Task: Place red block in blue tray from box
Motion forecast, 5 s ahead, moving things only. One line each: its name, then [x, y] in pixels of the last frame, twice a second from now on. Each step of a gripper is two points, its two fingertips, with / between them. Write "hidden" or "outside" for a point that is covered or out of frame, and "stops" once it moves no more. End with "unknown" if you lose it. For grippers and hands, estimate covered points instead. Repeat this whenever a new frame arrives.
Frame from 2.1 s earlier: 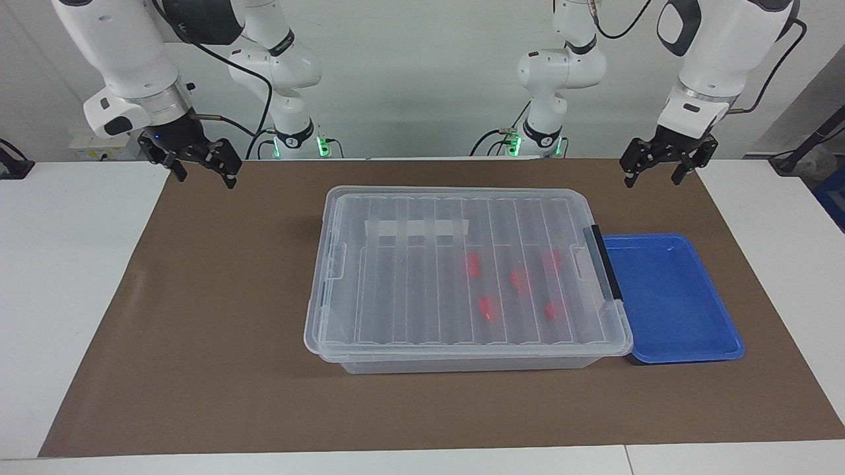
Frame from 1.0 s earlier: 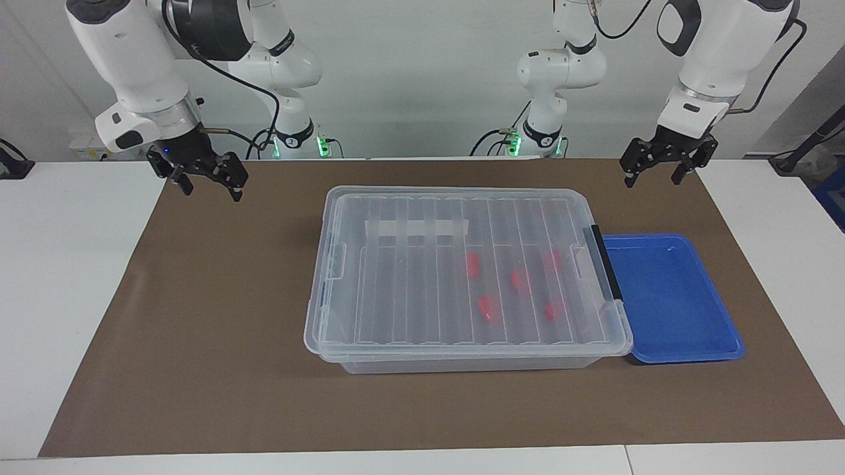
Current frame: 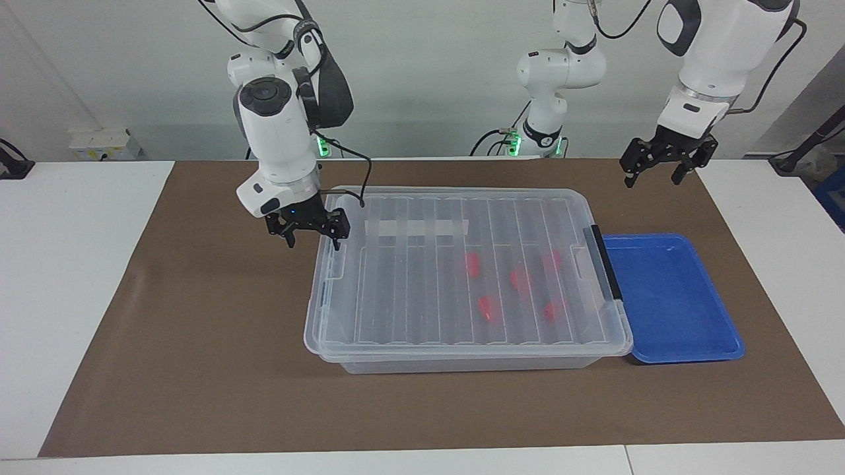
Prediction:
clear plastic box lid: [462, 269] [450, 269] [430, 269] [391, 269] [359, 269] [347, 269] stops
robot's left gripper: [632, 184]/[676, 181] [632, 184]/[676, 181] [632, 184]/[676, 181] [632, 184]/[676, 181] [632, 184]/[676, 181] [632, 184]/[676, 181] [632, 184]/[676, 181] [625, 180]/[668, 177] [578, 198]/[617, 190] [530, 272]/[567, 262] [516, 285]/[549, 278]
robot's right gripper: [294, 244]/[336, 247] [288, 245]/[329, 247] [248, 252]/[291, 251] [213, 257]/[257, 252] [184, 260]/[228, 251] [171, 261]/[216, 251] [175, 258]/[221, 249] [191, 223]/[237, 223] [174, 193]/[222, 197] [169, 182]/[218, 186] [169, 183]/[218, 187]

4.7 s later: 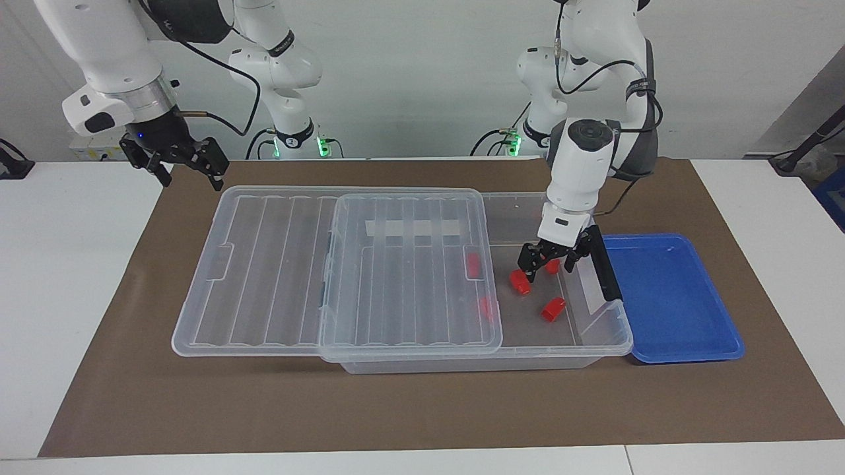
clear plastic box lid: [345, 269] [345, 269] [345, 269] [345, 269] [345, 269] [345, 269] [345, 269] [345, 269] [350, 269] [360, 269] [371, 269]
red block: [520, 281] [520, 281] [533, 272] [554, 247] [651, 212] [656, 261] [664, 292] [667, 296] [662, 298] stops
robot's left gripper: [532, 281]/[566, 272] [502, 285]/[535, 278] [509, 286]/[530, 282] [547, 247]/[561, 243] [655, 212]/[672, 210] [669, 275]/[684, 275] [655, 289]/[668, 288] [657, 298]/[670, 298] [653, 285]/[689, 285] [677, 186]/[723, 188] [595, 176]/[642, 178]
robot's right gripper: [170, 182]/[218, 187] [169, 183]/[218, 187] [170, 183]/[218, 187] [170, 183]/[218, 187] [170, 194]/[203, 198] [172, 227]/[173, 227] [171, 254]/[171, 254] [183, 261]/[184, 261] [186, 261]/[186, 261] [195, 262]/[195, 262] [223, 263]/[224, 263]

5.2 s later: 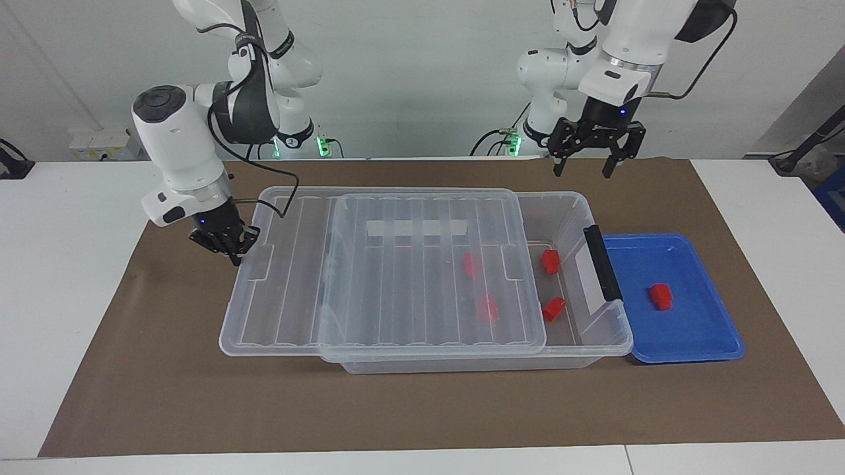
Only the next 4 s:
clear plastic box lid: [385, 269] [426, 269] [464, 269] [466, 269] stops
robot's left gripper: [566, 174]/[611, 175] [558, 202]/[602, 202] [559, 228]/[604, 228] [569, 210]/[614, 208] [621, 199]/[668, 199] [627, 199]/[675, 200] [627, 199]/[675, 200] [630, 191]/[678, 192] [630, 191]/[678, 192]
robot's right gripper: [237, 262]/[237, 262] [288, 257]/[288, 257] [320, 251]/[320, 251] [322, 251]/[322, 251] [282, 250]/[301, 249] [222, 214]/[265, 218] [184, 188]/[229, 196] [182, 175]/[228, 183] [188, 178]/[234, 184]

